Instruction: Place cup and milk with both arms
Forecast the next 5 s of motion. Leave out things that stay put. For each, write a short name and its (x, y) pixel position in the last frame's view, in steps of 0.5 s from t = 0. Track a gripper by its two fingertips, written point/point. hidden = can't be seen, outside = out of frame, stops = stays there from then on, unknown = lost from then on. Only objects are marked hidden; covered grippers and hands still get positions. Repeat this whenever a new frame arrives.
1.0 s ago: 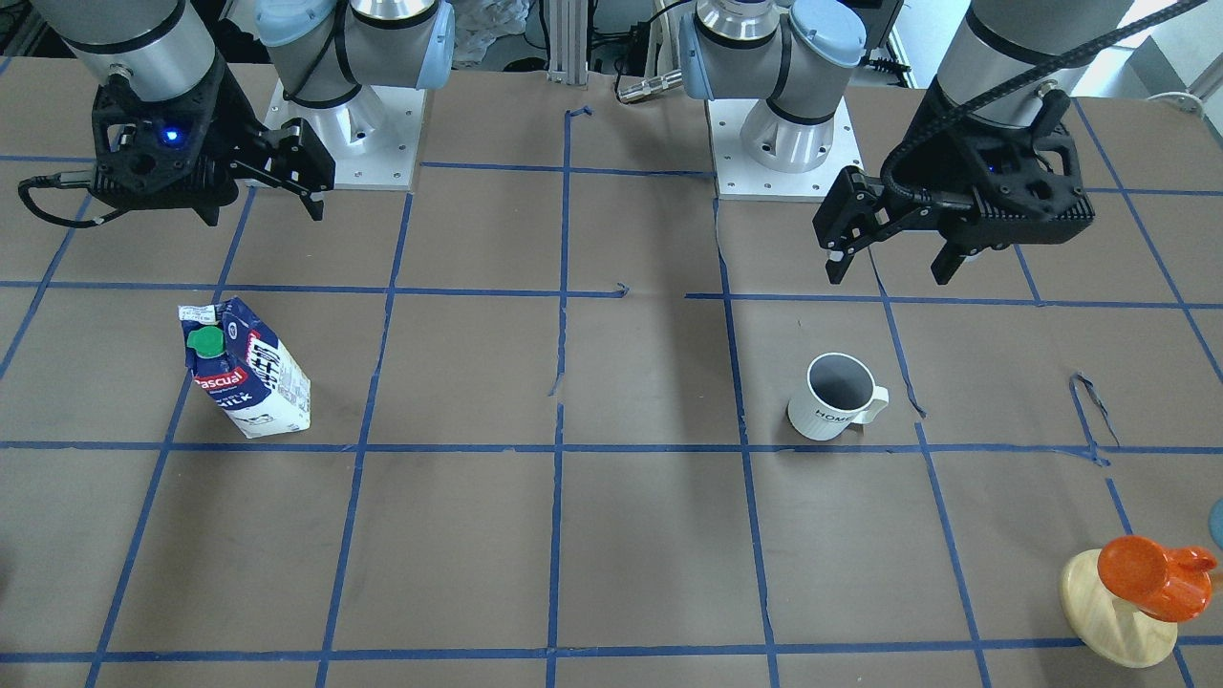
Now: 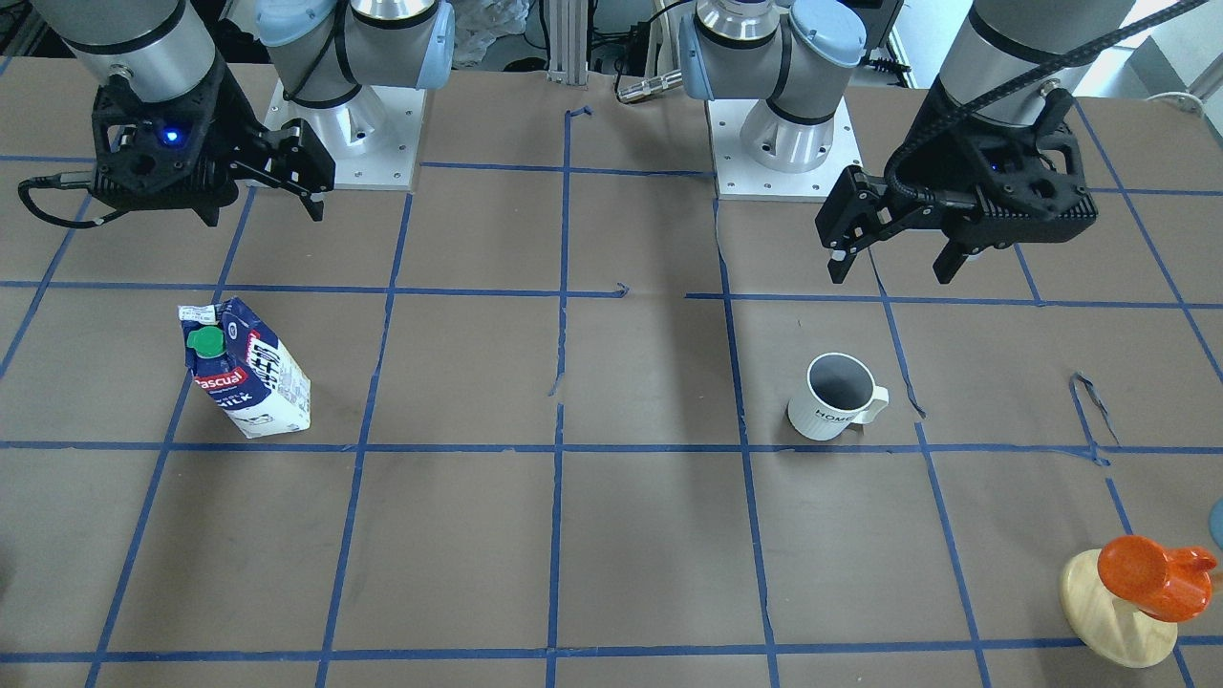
white mug: (835, 398) (835, 398) (835, 398) (835, 398) (835, 398) (836, 398) (838, 399) (841, 399) (784, 399) (719, 395) (648, 386)
robot's left gripper: (934, 276)/(838, 277) (934, 277)/(838, 277) (934, 277)/(838, 277) (937, 277)/(841, 278) (895, 334)/(813, 334) (859, 380)/(788, 366) (845, 391)/(793, 377) (820, 389)/(817, 388) (786, 398)/(782, 398) (647, 377)/(643, 376) (537, 358)/(533, 358)
robot's right gripper: (313, 217)/(217, 223) (311, 218)/(215, 224) (297, 227)/(197, 230) (296, 238)/(197, 240) (267, 276)/(169, 278) (245, 313)/(146, 327) (226, 328)/(135, 346) (241, 336)/(153, 347) (247, 340)/(163, 351) (244, 342)/(177, 351) (241, 345)/(183, 352)

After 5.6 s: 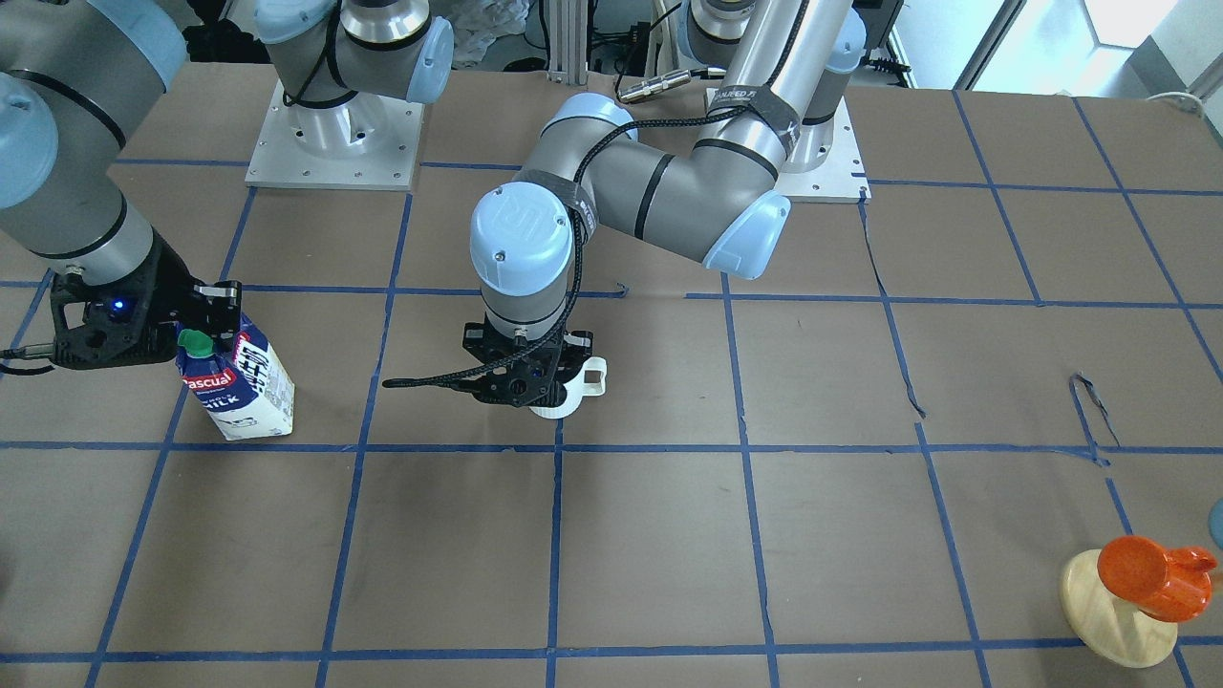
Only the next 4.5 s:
blue and white milk carton: (235, 373) (297, 379) (359, 385) (412, 384) (456, 376) (468, 374) stops
robot's left gripper: (546, 369)/(517, 367) (605, 347)/(527, 346) (726, 283)/(640, 293) (833, 244)/(748, 250) (874, 265)/(783, 268) stops
robot's right gripper: (225, 348)/(190, 352) (228, 344)/(192, 347) (323, 350)/(288, 351) (429, 357)/(396, 356) (469, 349)/(436, 349) (477, 348)/(445, 347) (486, 346)/(454, 346) (499, 347)/(440, 348) (481, 338)/(396, 338) (388, 308)/(298, 299)

